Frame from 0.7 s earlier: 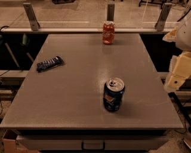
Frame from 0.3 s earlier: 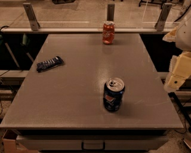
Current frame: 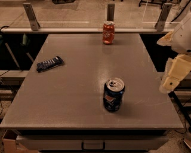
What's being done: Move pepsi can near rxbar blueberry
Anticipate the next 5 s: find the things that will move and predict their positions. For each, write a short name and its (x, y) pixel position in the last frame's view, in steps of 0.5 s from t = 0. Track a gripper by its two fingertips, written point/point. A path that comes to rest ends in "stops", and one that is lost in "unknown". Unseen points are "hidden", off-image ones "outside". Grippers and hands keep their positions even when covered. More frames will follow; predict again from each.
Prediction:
blue pepsi can: (114, 94) (114, 94) (114, 94) (114, 94) (116, 93) (118, 88) (120, 79) (123, 71) (109, 63) (88, 56) (78, 52)
robot gripper: (163, 91)/(158, 43) (146, 103)/(137, 56) (129, 113)/(118, 65) (115, 117)/(106, 73) (113, 107)/(111, 76) (114, 96)/(117, 73) (115, 87)/(120, 65) (117, 77)/(123, 56) (103, 69)/(110, 48) (82, 61)/(88, 42) (73, 56)/(78, 39)

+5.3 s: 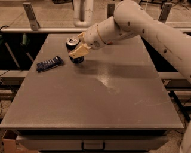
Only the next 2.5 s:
blue pepsi can: (75, 50) (70, 51) (68, 52) stops
robot gripper: (70, 55)/(75, 38) (65, 55)/(71, 40) (62, 56)/(68, 41) (64, 62)/(68, 41) (72, 61)/(79, 33) (83, 57)/(94, 21)

